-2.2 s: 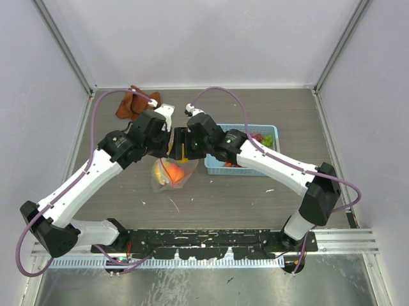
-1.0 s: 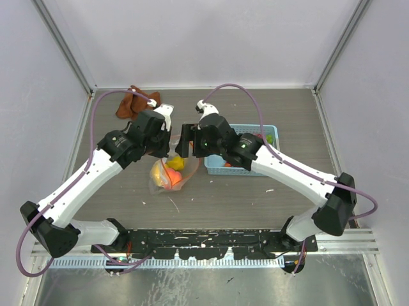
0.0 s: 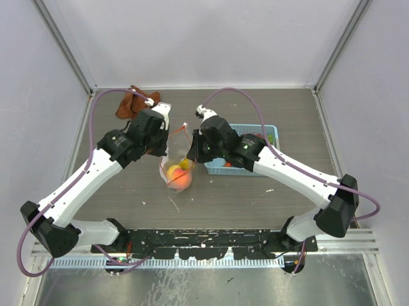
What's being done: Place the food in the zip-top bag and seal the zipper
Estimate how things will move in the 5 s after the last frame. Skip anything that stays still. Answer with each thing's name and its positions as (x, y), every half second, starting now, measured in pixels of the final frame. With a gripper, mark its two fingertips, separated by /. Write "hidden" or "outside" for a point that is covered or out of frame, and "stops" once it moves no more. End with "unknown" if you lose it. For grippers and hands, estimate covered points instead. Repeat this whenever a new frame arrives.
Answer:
yellow ridged fruit: (185, 164) (189, 161) (181, 155) (175, 153) (175, 155) (175, 157) stops
orange peach: (181, 178) (186, 177) (182, 171) (179, 170) (177, 172) (176, 173) stops
yellow mango: (174, 172) (179, 172) (173, 168) (167, 170) (167, 170) stops
green grape bunch: (267, 146) (267, 146) hidden hidden hidden hidden (265, 155) stops
robot's right gripper: (189, 156)/(189, 156) (189, 154)/(190, 154) (201, 142)/(201, 142) (197, 147)/(198, 147) (199, 148)/(200, 148) (198, 146)/(207, 144) (236, 136)/(251, 135) (238, 145)/(252, 140) (237, 145)/(249, 139) (242, 142)/(245, 140) (243, 131)/(244, 131)

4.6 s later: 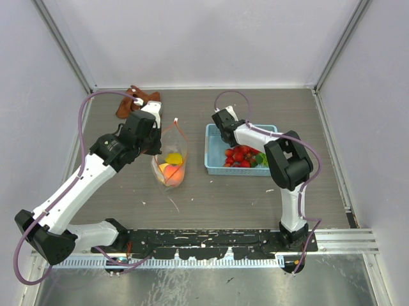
purple grape bunch: hidden (248, 139) (242, 134) (220, 127) (189, 128) (174, 138) (173, 147) (175, 153) (176, 160) (173, 160) (173, 160)
robot's right gripper: (243, 141)/(244, 140) (243, 130)/(244, 130) (242, 122)/(243, 122) (222, 112)/(223, 112) (190, 116)/(191, 115) (174, 123)/(175, 123) (172, 138)/(172, 137) (169, 139)/(173, 136) (169, 140)/(175, 136) (168, 140)/(178, 135) (193, 133)/(207, 128)

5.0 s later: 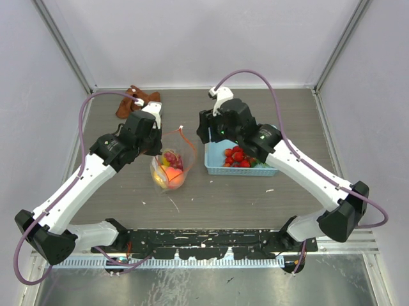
green grape bunch: (265, 152) (265, 152) (265, 152) (265, 153) (263, 152) (263, 150) (264, 135) (248, 126) (214, 132) (188, 151) (178, 156)
robot's right gripper: (198, 131)/(213, 126) (242, 132)/(257, 132) (258, 144)/(270, 145) (263, 154)/(273, 155) (258, 156)/(268, 157) (265, 152)/(269, 152) (269, 135)/(273, 136) (246, 124)/(250, 123) (213, 135)/(217, 134) (184, 154)/(186, 153) (177, 156)/(180, 155)

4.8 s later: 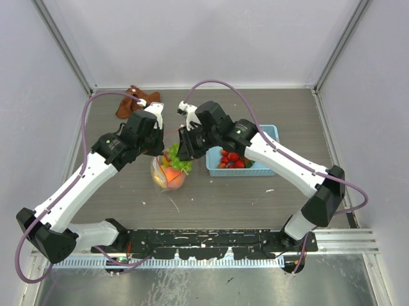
clear zip-top bag: (171, 159) (172, 162) (173, 163) (174, 164) (175, 162) (176, 160) (180, 158) (179, 157) (179, 156) (177, 156) (175, 157)
orange peach: (174, 177) (174, 178) (175, 178) (175, 179) (177, 179) (179, 179) (188, 177) (188, 172) (185, 171) stops
yellow mango: (162, 177) (162, 177) (161, 178) (160, 178) (162, 179) (165, 180) (179, 179) (178, 180) (174, 180) (171, 181) (170, 181)
purple grape bunch: (173, 160) (173, 162) (173, 162) (172, 161) (172, 161) (172, 160) (181, 159) (182, 160) (181, 160) (178, 161) (177, 162)
green grape bunch: (179, 158) (176, 151) (180, 157) (185, 164) (184, 162) (183, 160) (184, 157) (178, 154) (175, 154) (172, 154) (171, 154)
robot's right gripper: (177, 159)/(180, 157) (174, 150)/(178, 149) (164, 155)/(175, 152) (174, 149)/(186, 145) (193, 161)/(205, 157) (195, 155)/(196, 155) (184, 140)/(185, 140) (193, 141)/(194, 141) (205, 137)/(205, 137) (195, 140)/(198, 139) (196, 141)/(210, 136)

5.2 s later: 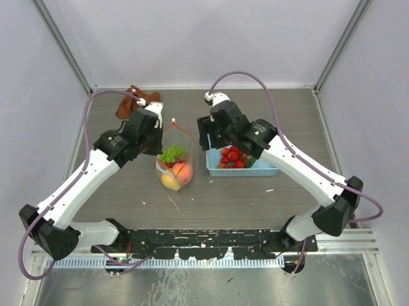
red berry bunch with leaves: (237, 157) (237, 157) (236, 157) (235, 157) (236, 152) (233, 142) (213, 131) (188, 138) (179, 143) (177, 143) (174, 142)
robot's right gripper: (202, 142)/(218, 137) (234, 155)/(250, 153) (243, 159)/(251, 159) (242, 158)/(249, 157) (245, 156)/(246, 156) (245, 138)/(247, 138) (222, 128)/(224, 128) (198, 135)/(199, 134) (189, 142)/(190, 141) (186, 140)/(187, 139) (176, 137)/(178, 137)

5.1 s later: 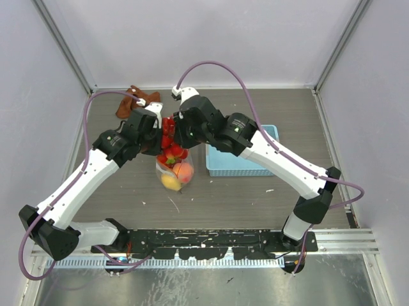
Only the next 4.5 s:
red berry bunch with leaves: (174, 142) (173, 147) (172, 151) (172, 152) (173, 152) (173, 153) stops
robot's right gripper: (175, 139)/(177, 139) (176, 158)/(177, 157) (178, 158)/(180, 157) (173, 159)/(186, 152) (196, 139)/(209, 136) (188, 146)/(199, 144) (181, 150)/(190, 147) (178, 145)/(184, 141) (177, 146)/(184, 143) (177, 148)/(181, 147)

